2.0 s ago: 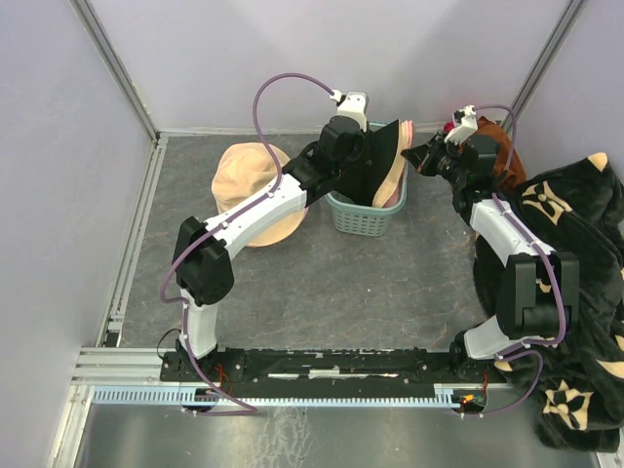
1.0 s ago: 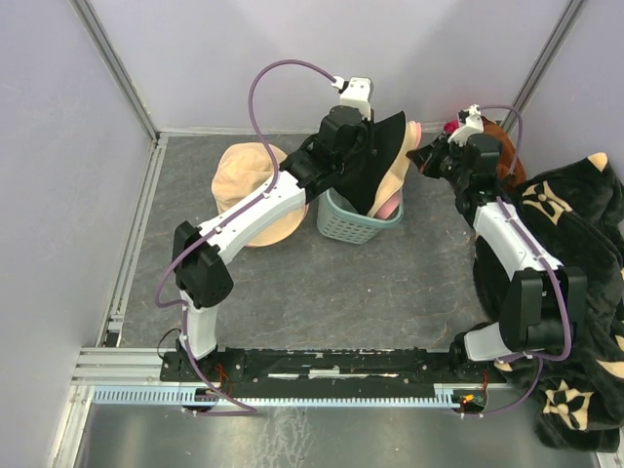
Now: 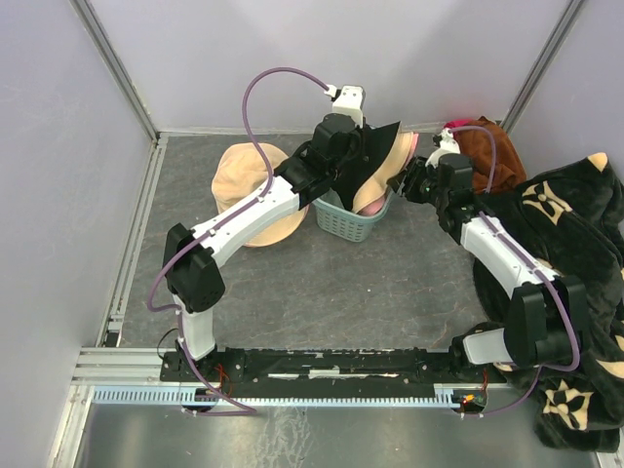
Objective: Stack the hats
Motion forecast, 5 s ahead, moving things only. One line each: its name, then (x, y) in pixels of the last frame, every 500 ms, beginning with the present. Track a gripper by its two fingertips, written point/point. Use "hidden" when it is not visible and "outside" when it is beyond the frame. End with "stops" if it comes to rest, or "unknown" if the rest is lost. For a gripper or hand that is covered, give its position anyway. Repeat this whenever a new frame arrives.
black bucket hat: (362, 163) (367, 171) (372, 170) (383, 166) (390, 164) (395, 164) (395, 166) stops
peach bucket hat: (379, 173) (381, 177) (390, 174) (403, 171) (411, 171) (415, 173) (415, 176) (412, 180) stops
teal plastic basket: (357, 191) (355, 199) (371, 201) (389, 201) (400, 205) (404, 206) (400, 206) (395, 206) stops
pink bucket hat: (384, 177) (387, 183) (399, 180) (413, 177) (421, 177) (426, 179) (424, 183) (420, 187) stops
robot's left gripper: (364, 137)/(364, 137) (368, 140)/(368, 140) (373, 137)/(373, 137) (387, 133)/(387, 133) (392, 137)/(392, 137) (398, 139)/(398, 139) (401, 141)/(401, 141) (401, 144)/(401, 144) (402, 145)/(402, 145) stops
robot's right gripper: (389, 181)/(400, 184) (391, 185)/(393, 186) (405, 194)/(405, 194) (431, 192)/(431, 192) (444, 195)/(444, 195) (454, 198)/(454, 198) (457, 183)/(477, 192) (456, 184)/(479, 194) (442, 177)/(468, 187) (433, 168)/(457, 176) (429, 162)/(444, 166)

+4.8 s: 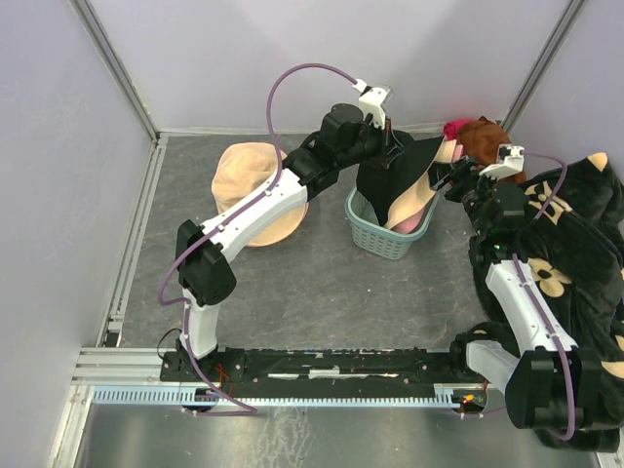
black bucket hat: (393, 170) (391, 171) (379, 153) (366, 135) (353, 118) (300, 84) (212, 91) (183, 147) (236, 183) (244, 183) (250, 183)
peach bucket hat: (412, 181) (409, 181) (407, 177) (404, 172) (401, 167) (403, 180) (402, 180) (396, 179) stops
teal plastic basket: (395, 206) (392, 205) (390, 205) (389, 205) (387, 205) (388, 205) (388, 205) (384, 202) stops
pink bucket hat: (420, 188) (416, 188) hidden hidden hidden (411, 188) (411, 188) (405, 188) stops
robot's left gripper: (403, 149)/(403, 149) (402, 147)/(402, 147) (401, 133)/(401, 133) (388, 119)/(388, 119) (351, 85)/(351, 85) (291, 43)/(291, 43) (200, 53)/(200, 53) (161, 112)/(161, 112) (256, 145)/(256, 145) (293, 163)/(293, 163) (288, 164)/(295, 167)
robot's right gripper: (429, 162)/(449, 168) (433, 164)/(433, 164) (439, 163)/(439, 163) (442, 160)/(442, 160) (445, 161)/(445, 161) (443, 166)/(443, 166) (440, 168)/(440, 168) (434, 168)/(434, 168) (431, 169)/(431, 169) stops

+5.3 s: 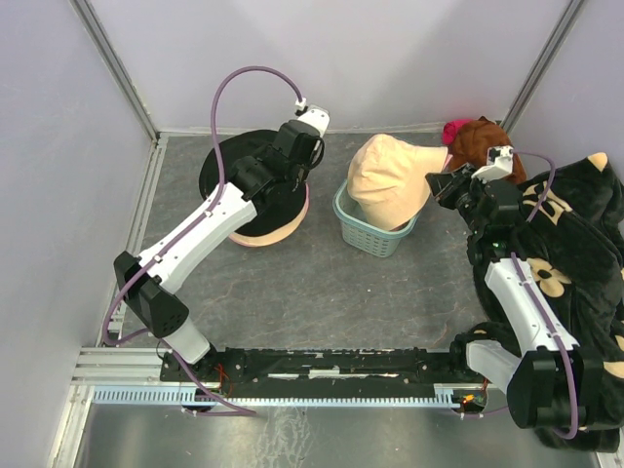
peach bucket hat: (394, 180) (394, 181) (394, 181) (394, 181) (394, 181) (394, 181) (395, 181) (398, 179) (418, 167) (435, 156) (435, 155)
teal plastic basket: (383, 199) (383, 199) (383, 199) (383, 199) (383, 199) (383, 199) (385, 198) (389, 197) (405, 186) (419, 176) (419, 176)
pink bucket hat: (402, 189) (402, 190) (402, 190) (402, 190) hidden (402, 190) (403, 190) (406, 188) (424, 176) (440, 166) (439, 165)
robot's left gripper: (286, 159)/(298, 164) (272, 139)/(293, 144) (214, 137)/(242, 134) (174, 162)/(195, 148) (191, 199)/(197, 183) (199, 191)/(200, 178) (202, 190)/(202, 183) (204, 191)/(204, 191) (206, 195)/(206, 195) (200, 199)/(200, 198) (189, 200)/(188, 189)
robot's right gripper: (428, 175)/(430, 176) (428, 175)/(440, 179) (440, 177)/(454, 183) (439, 143)/(455, 146) (357, 128)/(370, 128) (312, 163)/(323, 162) (319, 213)/(331, 208) (322, 228)/(333, 223) (350, 209)/(363, 207) (354, 197)/(369, 195) (322, 176)/(337, 173)

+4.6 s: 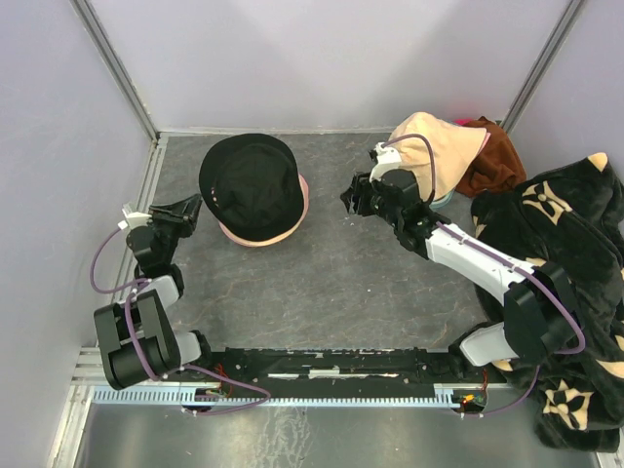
peach bucket hat: (435, 156) (435, 155) (435, 153) (432, 150) (430, 148) (424, 147) (417, 146) stops
teal plastic basket: (419, 176) (419, 176) (418, 175) (417, 172) (416, 170) (412, 168) (407, 166) stops
pink bucket hat: (440, 166) (439, 164) (439, 163) (436, 160) (433, 158) (427, 156) (420, 155) stops
robot's left gripper: (199, 199)/(198, 195) (192, 198)/(190, 188) (200, 194)/(198, 184) (205, 192)/(203, 182) (208, 185)/(208, 185) (208, 187)/(208, 187) (209, 189)/(209, 189) (205, 189)/(205, 189) (203, 177)/(203, 177) (208, 183)/(208, 183) (209, 191)/(209, 191)
robot's right gripper: (342, 195)/(358, 192) (321, 163)/(334, 160) (308, 150)/(315, 150) (301, 150)/(307, 150) (297, 150)/(301, 150) (287, 155)/(290, 156) (285, 157)/(286, 157) (289, 154)/(289, 154) (295, 161)/(295, 161) stops

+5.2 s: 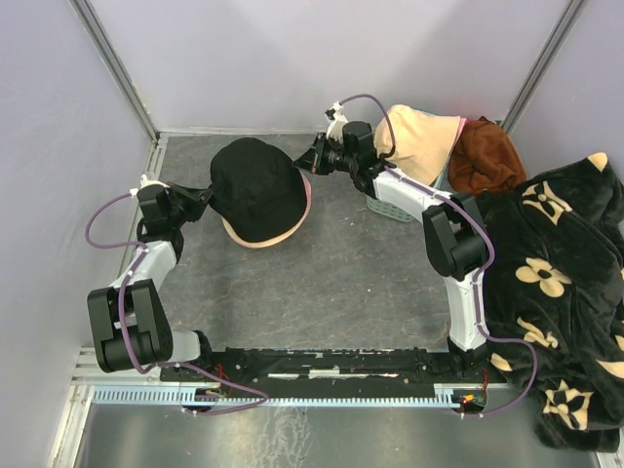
robot's left gripper: (210, 192)/(210, 192) (213, 196)/(213, 196) (216, 199)/(216, 199) (218, 207)/(219, 204) (212, 220)/(216, 210) (197, 221)/(204, 206) (185, 184)/(193, 169) (321, 89)/(342, 87) (372, 151)/(392, 153) (379, 152)/(393, 153) (377, 147)/(391, 149)
robot's right gripper: (295, 164)/(295, 164) (299, 169)/(299, 169) (299, 171)/(299, 171) (299, 169)/(299, 169) (316, 178)/(325, 178) (322, 160)/(335, 159) (397, 144)/(423, 147) (450, 159)/(473, 172) (460, 161)/(479, 177) (453, 162)/(471, 177) (452, 160)/(471, 175)

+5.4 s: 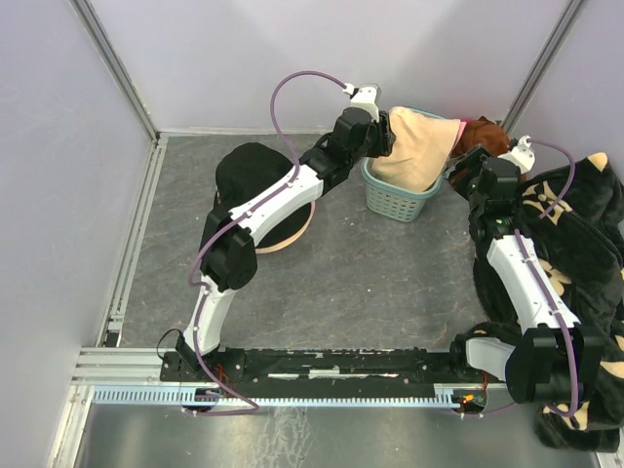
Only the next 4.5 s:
peach bucket hat: (415, 148) (415, 148) (415, 148) (415, 148) (413, 143) (409, 136) (395, 125) (344, 108) (275, 122) (250, 164)
robot's left gripper: (380, 136)/(394, 137) (380, 138)/(395, 139) (381, 142)/(394, 144) (388, 144)/(388, 144) (387, 132)/(387, 132) (387, 116)/(387, 116) (383, 99)/(383, 99) (337, 73)/(337, 73) (226, 81)/(226, 81) (255, 143)/(255, 143)
robot's right gripper: (451, 161)/(469, 176) (451, 162)/(469, 177) (451, 162)/(468, 177) (450, 164)/(468, 179) (450, 165)/(467, 180) (448, 166)/(465, 180) (446, 166)/(463, 180) (444, 166)/(462, 180) (429, 166)/(447, 179) (414, 171)/(433, 182)

